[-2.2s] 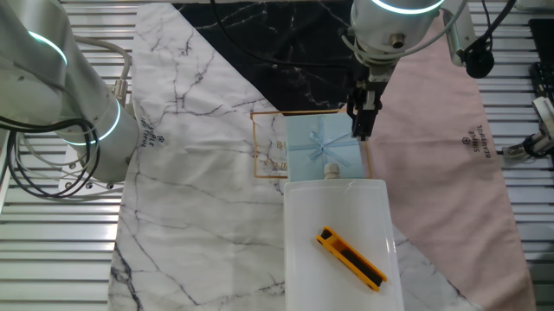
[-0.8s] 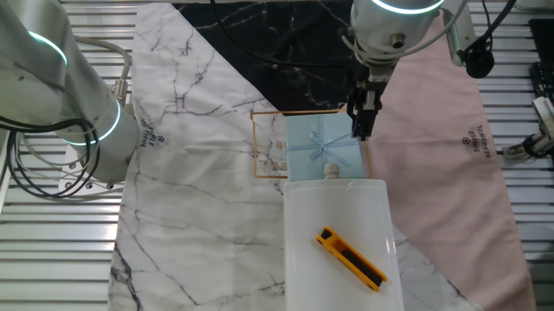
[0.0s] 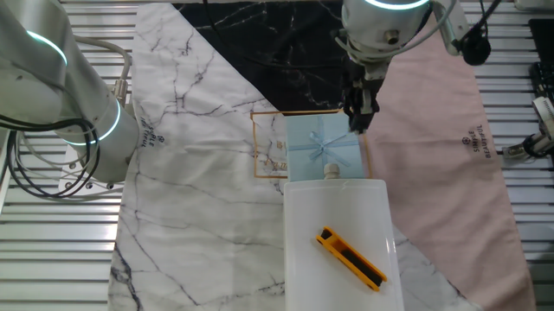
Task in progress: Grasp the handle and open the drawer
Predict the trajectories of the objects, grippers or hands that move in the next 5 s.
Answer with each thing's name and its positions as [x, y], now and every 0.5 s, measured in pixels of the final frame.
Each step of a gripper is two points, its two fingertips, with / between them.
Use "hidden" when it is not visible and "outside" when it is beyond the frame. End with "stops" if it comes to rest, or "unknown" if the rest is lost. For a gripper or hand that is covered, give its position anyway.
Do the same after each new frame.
gripper: [346, 99]/[353, 129] [349, 111]/[351, 120] [349, 115]/[349, 115] [333, 118]/[333, 118] [329, 118]/[329, 118] [327, 117]/[327, 117] [326, 116]/[326, 116] [326, 116]/[326, 116] [323, 118]/[323, 118] [325, 124]/[325, 124] [331, 132]/[331, 132]

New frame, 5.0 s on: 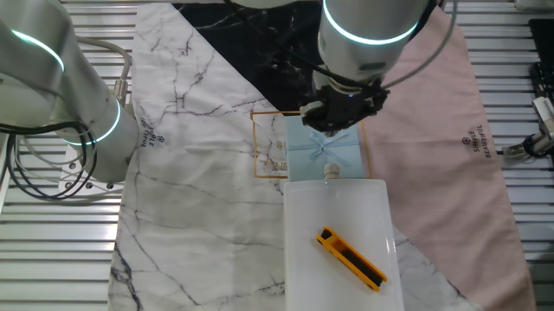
gripper: [331, 132]/[331, 132] [334, 139]/[334, 139] [333, 147]/[333, 147] [333, 152]/[333, 152] [334, 158]/[334, 158] [336, 160]/[336, 160] [335, 162]/[335, 162] [334, 162]/[334, 162] [332, 162]/[337, 162] [324, 162]/[348, 162] [321, 161]/[355, 161]

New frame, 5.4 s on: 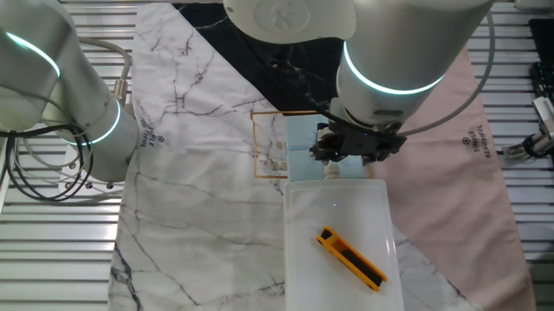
gripper: [328, 159]/[362, 160] [327, 158]/[360, 160] [327, 160]/[360, 160] [323, 162]/[356, 163] [321, 163]/[354, 163] [320, 164]/[353, 164] [319, 165]/[351, 166] [318, 166]/[351, 166] [323, 167]/[346, 168] stops

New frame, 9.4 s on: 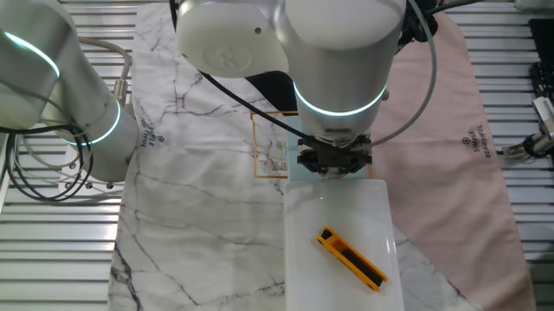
white drawer with knob: [341, 242] [341, 242] [341, 241] [340, 240] [340, 239] [340, 238] [340, 238] [340, 237] [339, 236] [339, 232] [339, 227]
gripper: [326, 171]/[340, 171] [326, 171]/[340, 171] [325, 170]/[338, 170] [325, 168]/[338, 169] [326, 167]/[339, 168] [326, 167]/[339, 168] [326, 166]/[339, 167] [326, 166]/[339, 167] [326, 165]/[339, 166] [326, 161]/[339, 162] [327, 158]/[340, 159]

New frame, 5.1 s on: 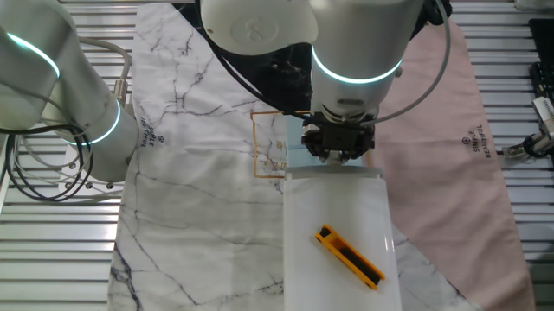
white drawer with knob: [338, 226] [338, 224] [338, 216] [338, 211] [338, 206] [338, 202] [338, 198] [338, 194] [338, 189] [338, 183] [338, 179]
gripper: [327, 158]/[339, 159] [327, 155]/[340, 156] [328, 149]/[340, 151] [328, 145]/[341, 146] [329, 141]/[341, 143] [329, 139]/[342, 140] [330, 134]/[343, 135] [331, 131]/[343, 132] [331, 127]/[343, 128] [331, 123]/[343, 124] [331, 120]/[343, 121]

